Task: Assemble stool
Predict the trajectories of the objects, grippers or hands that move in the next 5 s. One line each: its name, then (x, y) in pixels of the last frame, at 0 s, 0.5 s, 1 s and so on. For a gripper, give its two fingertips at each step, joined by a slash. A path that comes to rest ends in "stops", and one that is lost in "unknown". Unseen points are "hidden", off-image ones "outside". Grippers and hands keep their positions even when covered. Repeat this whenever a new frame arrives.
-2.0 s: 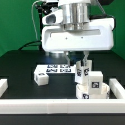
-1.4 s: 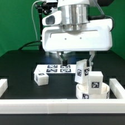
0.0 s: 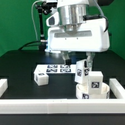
white stool leg: (83, 73) (83, 73) (84, 73) (85, 74) (88, 74) (92, 74) (96, 74) stops
white stool leg: (96, 84) (96, 84) (96, 84) (98, 85) (95, 85) (92, 85) (88, 85) stops
round white stool seat: (93, 92) (93, 92) (93, 92) (95, 93) (97, 93) (98, 94) stops
gripper: (70, 65)/(87, 67) (77, 66)/(91, 68) (78, 66)/(90, 68) (79, 67)/(87, 68) (83, 68)/(88, 69) (90, 68)/(90, 70) (95, 67)/(92, 70) (98, 64)/(96, 69) (97, 64)/(101, 67) (95, 63)/(111, 64) (92, 64)/(112, 63)

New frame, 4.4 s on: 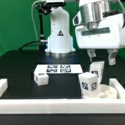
white stool leg: (96, 74) (96, 74) (95, 74) (95, 74) (95, 74) (95, 74) (95, 74) (93, 75) (92, 75) (88, 75) (86, 76)
white stool leg: (89, 86) (89, 86) (89, 86) (89, 86) (89, 86) (89, 86) (89, 86) (87, 86) (85, 87) (73, 85) (70, 83)
round white stool seat: (99, 94) (99, 94) (98, 94) (98, 94) (98, 94) (98, 94) (97, 94) (95, 94) (93, 94) (85, 94) (83, 94)
gripper: (96, 63)/(111, 64) (92, 64)/(112, 64) (88, 66)/(110, 64) (87, 67)/(107, 65) (87, 69)/(104, 66) (89, 69)/(99, 66) (92, 70)/(97, 67) (92, 69)/(95, 67) (87, 69)/(93, 68) (81, 69)/(91, 68) (80, 69)/(91, 69)

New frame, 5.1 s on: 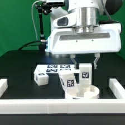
white stool leg: (86, 76) (89, 75) (88, 75) (86, 76) (84, 76) (83, 76) stops
white stool leg: (69, 83) (72, 81) (70, 79) (68, 80) stops
round white stool seat: (82, 94) (86, 94) (83, 93) (80, 94) stops
gripper: (80, 69)/(92, 69) (85, 69)/(96, 69) (85, 69)/(94, 68) (85, 69)/(91, 68) (84, 68)/(96, 67) (85, 62)/(97, 60) (83, 61)/(97, 58) (83, 59)/(104, 56) (80, 60)/(103, 57) (81, 60)/(104, 57) (81, 61)/(103, 56)

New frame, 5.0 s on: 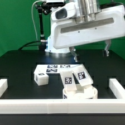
white stool leg: (83, 77) (83, 77) (83, 77) (83, 77) (83, 77) (83, 77) (83, 77) (84, 77) (90, 77) (99, 77) (103, 77)
white stool leg: (68, 80) (68, 80) (68, 80) (68, 80) (68, 80) (68, 80) (68, 80) (69, 80) (74, 80) (83, 80) (87, 80)
round white stool seat: (80, 94) (80, 94) (80, 94) (80, 94) (80, 94) (80, 94) (80, 94) (81, 94) (86, 94) (95, 94) (99, 94)
gripper: (81, 61)/(103, 56) (81, 61)/(101, 57) (80, 63)/(92, 59) (80, 65)/(84, 60) (78, 67)/(81, 62) (77, 72)/(79, 66) (77, 71)/(79, 68) (78, 70)/(81, 67) (83, 71)/(86, 67) (95, 71)/(97, 68) (98, 71)/(101, 68)

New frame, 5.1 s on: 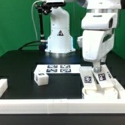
white stool leg: (104, 77) (108, 77) (110, 78) (109, 78) (110, 78) (111, 78) (112, 78) (113, 78) (114, 78) stops
white stool leg: (88, 79) (90, 79) (90, 79) (89, 79) (88, 79) (88, 79) (89, 79) (90, 79) (90, 78) stops
gripper: (98, 71)/(101, 68) (102, 70)/(106, 68) (109, 69)/(114, 67) (106, 70)/(113, 68) (105, 70)/(116, 69) (106, 69)/(119, 70) (108, 69)/(120, 70) (110, 69)/(119, 71) (113, 68)/(118, 71) (112, 66)/(122, 71) (113, 64)/outside

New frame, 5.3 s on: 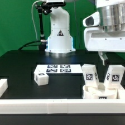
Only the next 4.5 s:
gripper: (110, 65)/outside (111, 68)/outside (111, 69)/outside (114, 70)/outside (115, 71)/(120, 66) (113, 73)/(112, 68) (112, 72)/(112, 70) (111, 72)/(112, 70) (109, 72)/(116, 70) (108, 72)/(119, 71)

